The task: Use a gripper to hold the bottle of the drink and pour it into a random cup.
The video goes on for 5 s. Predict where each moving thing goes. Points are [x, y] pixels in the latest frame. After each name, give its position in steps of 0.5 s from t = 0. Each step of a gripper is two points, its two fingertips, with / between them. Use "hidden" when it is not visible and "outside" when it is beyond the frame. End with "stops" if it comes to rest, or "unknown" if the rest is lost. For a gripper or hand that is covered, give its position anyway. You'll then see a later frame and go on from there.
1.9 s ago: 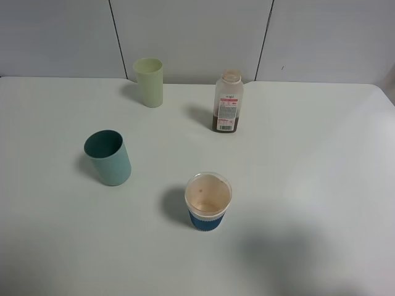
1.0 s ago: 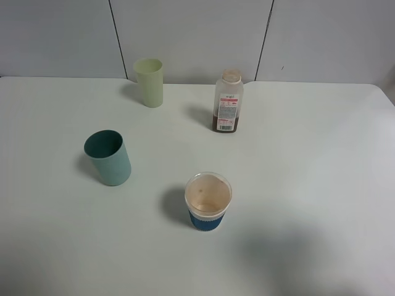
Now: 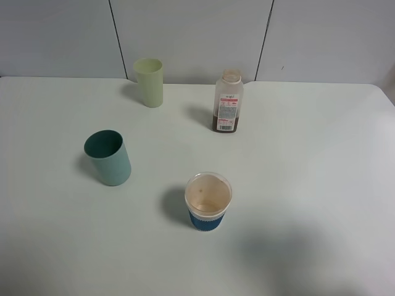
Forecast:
black robot gripper: outside outside outside outside [326, 80]/[326, 74] [307, 91]/[307, 85] [296, 90]/[296, 84] [293, 86]/[293, 81] [283, 109]/[283, 104] [270, 120]/[270, 116] [253, 119]/[260, 107]

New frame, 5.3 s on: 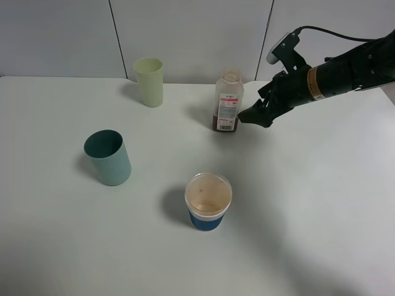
clear plastic drink bottle: [228, 102] [228, 102] [228, 102] [226, 101] [224, 100] [221, 101] [219, 92] [203, 60] [172, 48] [156, 41] [144, 35]
black robot gripper: [239, 117]/[258, 92] [242, 119]/[256, 92] [236, 114]/[249, 88] [220, 114]/[235, 88] [208, 117]/[223, 92] [206, 114]/[218, 96] [206, 102]/[214, 90] [187, 73]/[196, 62] [156, 66]/[161, 53] [137, 51]/[143, 48] [120, 32]/[131, 40]

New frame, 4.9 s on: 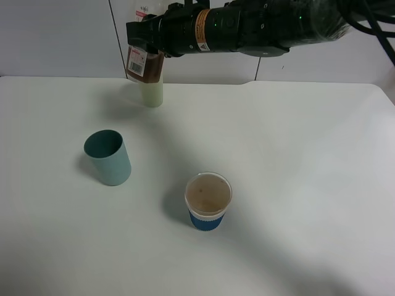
clear plastic drink bottle: [150, 35] [126, 33] [130, 49] [132, 49] [129, 40] [123, 48] [118, 52] [114, 55] [109, 52] [106, 50] [106, 52]
black robot gripper: [127, 32]/[137, 40] [99, 30]/[112, 38] [106, 39]/[115, 52] [112, 32]/[114, 48] [113, 15]/[108, 35] [110, 22]/[104, 43] [104, 32]/[103, 52] [98, 43]/[102, 61] [93, 40]/[98, 60] [89, 37]/[94, 58] [89, 38]/[94, 60]

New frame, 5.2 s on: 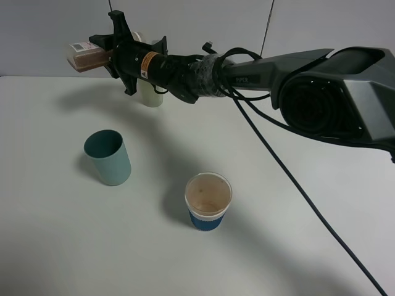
clear plastic drink bottle: [106, 52] [103, 53] [97, 52] [94, 48] [93, 46] [93, 44] [97, 42] [103, 38] [104, 33] [106, 28] [109, 24]
black robot gripper: [90, 39]/[94, 60] [85, 39]/[91, 61] [79, 38]/[85, 61] [78, 33]/[83, 58] [78, 31]/[83, 56] [78, 28]/[82, 54] [83, 26]/[86, 52] [91, 22]/[93, 48] [94, 17]/[95, 43] [98, 10]/[97, 36] [101, 5]/[98, 31]

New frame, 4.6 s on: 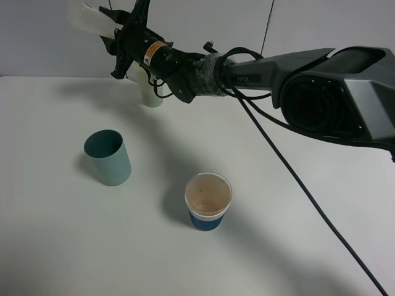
clear plastic drink bottle: [107, 27] [109, 23] [100, 26] [100, 12] [106, 1] [137, 0] [169, 2] [168, 6] [182, 21] [209, 46] [228, 68]
black robot gripper: [99, 9]/[98, 35] [102, 4]/[98, 30] [88, 9]/[91, 37] [90, 3]/[100, 18] [94, 0]/[109, 4] outside [153, 5]/[175, 0] [153, 10]/[176, 4] [165, 18]/[190, 18] [193, 47]/[218, 44] [211, 71]/[237, 68]

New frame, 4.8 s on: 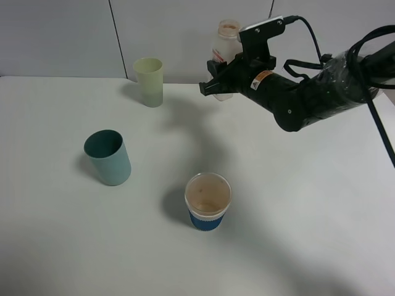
clear plastic drink bottle: [226, 60] [230, 79] [234, 94] [234, 96] stops
black robot gripper: [209, 64]/[235, 60] [215, 82]/[239, 78] [219, 96]/[243, 92] [219, 98]/[243, 94] [217, 100]/[244, 95] [211, 99]/[249, 91] [208, 84]/[254, 75] [218, 24]/[260, 20] outside outside outside

